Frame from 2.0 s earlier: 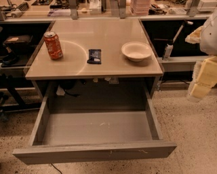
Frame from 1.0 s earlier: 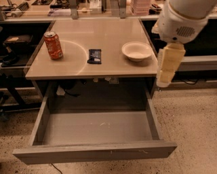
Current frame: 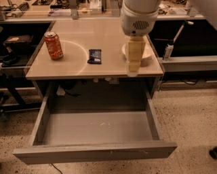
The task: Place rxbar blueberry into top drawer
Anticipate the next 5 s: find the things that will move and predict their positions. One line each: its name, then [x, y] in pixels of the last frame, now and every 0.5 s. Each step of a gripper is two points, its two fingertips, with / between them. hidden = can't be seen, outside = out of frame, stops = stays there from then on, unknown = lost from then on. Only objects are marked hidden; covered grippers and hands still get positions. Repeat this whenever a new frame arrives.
robot gripper: [132, 75]/[128, 26] [116, 61]/[114, 21] [108, 54]/[108, 18] [103, 53]/[104, 19] [93, 53]/[94, 22] [93, 54]/[94, 24] [93, 56]/[94, 28] [94, 58]/[96, 30] [95, 60]/[96, 33] [96, 62]/[97, 36] [96, 65]/[98, 39]

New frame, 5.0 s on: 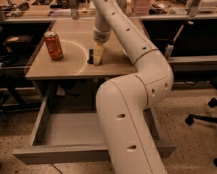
dark blue rxbar snack bar: [95, 56] [95, 56] [94, 56] [94, 56] [94, 56] [98, 54] [103, 48] [108, 47] [109, 50] [109, 58] [108, 68]
robot gripper: [96, 65]/[98, 39] [96, 64]/[97, 44] [95, 63]/[96, 50] [95, 62]/[96, 50] [95, 62]/[96, 51] [99, 60]/[99, 49] [104, 55]/[105, 43] [109, 55]/[110, 42] [110, 58]/[111, 45] [110, 66]/[111, 52] [109, 76]/[111, 62]

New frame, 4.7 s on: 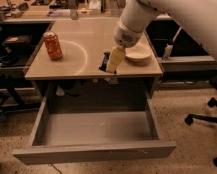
dark blue rxbar snack bar: [109, 63] [108, 70] [107, 84] [106, 98] [105, 108] [97, 111] [88, 114] [83, 119] [82, 120] [83, 120] [83, 119]
robot gripper: [110, 72]/[111, 57] [109, 79]/[110, 64] [107, 93]/[109, 78] [104, 107]/[108, 93] [102, 116]/[108, 102] [95, 119]/[102, 106] [85, 121]/[92, 108] [81, 127]/[88, 114] [80, 128]/[87, 115] [81, 127]/[87, 115] [82, 125]/[87, 114]

